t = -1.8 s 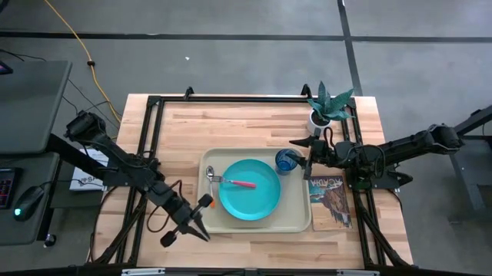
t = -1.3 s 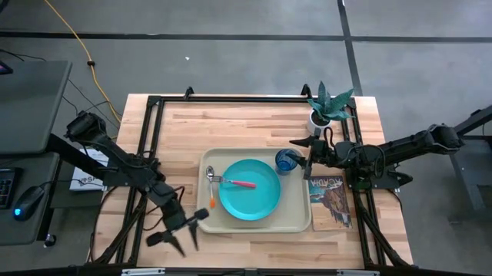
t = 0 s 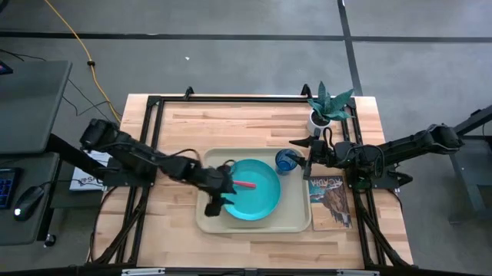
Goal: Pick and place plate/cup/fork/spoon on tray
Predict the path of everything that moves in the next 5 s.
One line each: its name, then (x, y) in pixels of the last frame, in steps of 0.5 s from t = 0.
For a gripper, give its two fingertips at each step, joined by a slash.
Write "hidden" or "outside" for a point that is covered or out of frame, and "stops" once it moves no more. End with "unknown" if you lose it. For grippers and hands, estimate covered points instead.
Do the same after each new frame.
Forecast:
robot's left gripper: (236, 195)/(234, 204) (235, 173)/(233, 183) (232, 175)/(230, 185) (232, 175)/(230, 184) (232, 176)/(232, 177) (232, 173)/(232, 173) (236, 185)/(236, 185) (234, 178)/(234, 178) (234, 175)/(234, 175) (240, 177)/(240, 177) (240, 175)/(240, 175)
robot's right gripper: (285, 154)/(288, 143) (285, 154)/(288, 143) (285, 154)/(288, 143) (285, 154)/(288, 143) (285, 154)/(288, 143) (285, 154)/(288, 143) (271, 173)/(271, 161) (259, 179)/(258, 167) stops

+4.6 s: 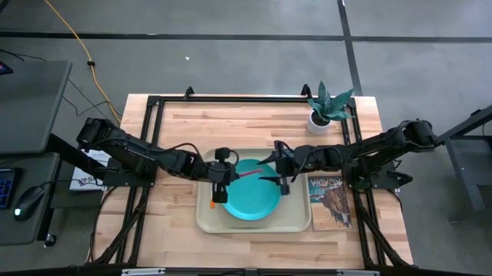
pink-handled fork: (238, 176) (238, 175) (239, 174) (240, 172) (244, 167) (255, 155) (249, 147) (237, 146) (224, 151) (226, 156) (224, 160)
robot's left gripper: (240, 177)/(240, 177) (240, 174)/(240, 174) (241, 175)/(241, 175) (241, 175)/(241, 175) (236, 167)/(237, 175) (226, 157)/(227, 167) (219, 142)/(220, 151) (225, 145)/(225, 156) (222, 157)/(222, 169) (222, 156)/(222, 168) (228, 158)/(228, 170)
robot's right gripper: (259, 178)/(257, 165) (257, 176)/(256, 166) (257, 173)/(256, 170) (257, 172)/(256, 172) (261, 166)/(261, 165) (271, 158)/(271, 157) (281, 146)/(281, 145) (257, 148)/(257, 147) (246, 153)/(246, 152) (249, 158)/(249, 157) (247, 160)/(247, 160)

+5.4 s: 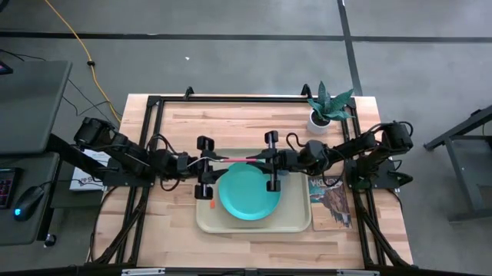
pink-handled fork: (224, 160) (224, 161) (223, 161) (223, 160) (223, 157) (216, 149) (210, 172) (211, 185) (211, 190) stops
robot's left gripper: (228, 159)/(228, 168) (228, 162)/(228, 164) (227, 162)/(227, 169) (227, 160)/(227, 166) (230, 156)/(230, 157) (223, 148)/(223, 149) (217, 176)/(217, 176) (213, 188)/(213, 188) (217, 185)/(217, 185) (215, 192)/(215, 192) (215, 193)/(215, 193)
robot's right gripper: (247, 160)/(247, 159) (246, 161)/(246, 160) (245, 161)/(245, 160) (245, 160)/(245, 160) (244, 161)/(244, 155) (260, 155)/(261, 145) (268, 154)/(270, 145) stops

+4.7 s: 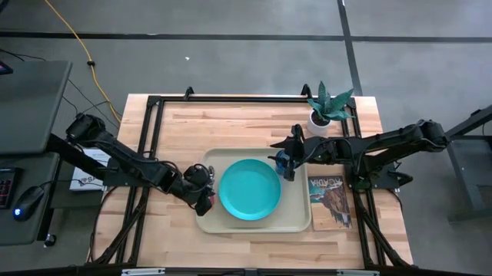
pink-handled fork: (209, 192) (210, 190) (212, 187) (215, 185) (216, 182) (218, 180) (219, 178) (220, 180) stops
robot's left gripper: (214, 193)/(214, 193) (214, 193)/(214, 193) (217, 188)/(217, 188) (218, 187)/(218, 187) (218, 187)/(218, 187) (222, 184)/(222, 184) (222, 177)/(222, 177) (221, 183)/(222, 183) (220, 181)/(223, 183) (218, 171)/(220, 173) (219, 188)/(219, 188)

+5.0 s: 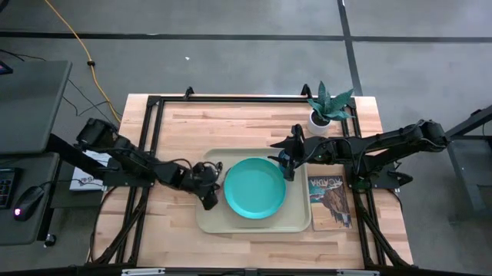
pink-handled fork: (221, 182) (222, 184) (223, 184) (223, 184) (223, 184) (223, 185) (226, 186) (228, 186) stops
teal plate: (254, 188) (257, 189) (259, 192) (260, 192) (260, 193) (261, 193) (263, 194) stops
robot's left gripper: (219, 188)/(219, 188) (222, 189)/(222, 189) (224, 191)/(224, 191) (228, 175)/(228, 176) (226, 174)/(229, 178) (227, 176)/(230, 180) (228, 180)/(231, 184) (232, 180)/(233, 182) (234, 178)/(234, 178) (230, 173)/(230, 173) (222, 185)/(222, 185)

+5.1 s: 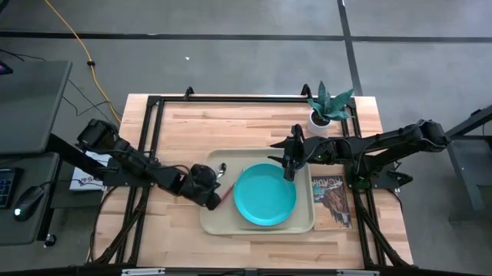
teal plate: (265, 194) (265, 194) (265, 194) (265, 194) (265, 194) (265, 194) (265, 194) (265, 194) (265, 194) (267, 195) (284, 199)
robot's left gripper: (220, 185)/(220, 185) (225, 194)/(225, 194) (226, 196)/(226, 196) (228, 196)/(228, 196) (230, 196)/(230, 196) (230, 194)/(230, 194) (227, 177)/(227, 177) (220, 162)/(220, 162) (236, 172)/(236, 172) (232, 173)/(232, 173) (232, 173)/(232, 173)
robot's right gripper: (268, 156)/(270, 147) (268, 156)/(270, 147) (268, 156)/(270, 147) (268, 156)/(270, 147) (268, 156)/(270, 147) (268, 156)/(270, 147) (266, 161)/(268, 152) (283, 192)/(283, 191) (288, 197)/(288, 197) (295, 196)/(295, 196) (307, 192)/(307, 192)

